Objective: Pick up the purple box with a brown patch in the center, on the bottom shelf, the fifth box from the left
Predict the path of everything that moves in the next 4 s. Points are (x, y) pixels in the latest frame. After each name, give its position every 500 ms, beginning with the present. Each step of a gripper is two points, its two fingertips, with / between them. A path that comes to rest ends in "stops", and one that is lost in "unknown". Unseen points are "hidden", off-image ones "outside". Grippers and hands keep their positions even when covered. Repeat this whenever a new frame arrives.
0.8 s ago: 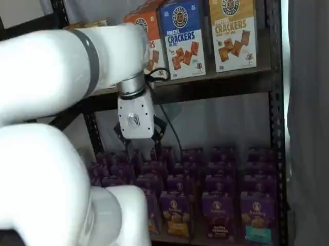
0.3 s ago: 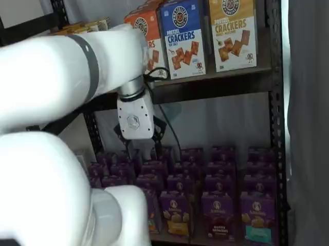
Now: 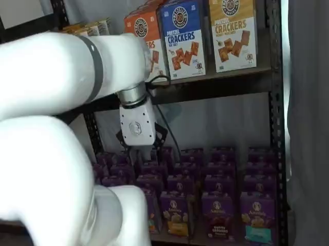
gripper: (135, 160)/(159, 160) (139, 166)/(162, 165) (147, 176)/(170, 176) (157, 184)/(179, 184) (165, 187)/(186, 187) (171, 188)/(191, 188) (178, 190)/(199, 189) (185, 190)/(205, 190) (193, 190)/(213, 190)

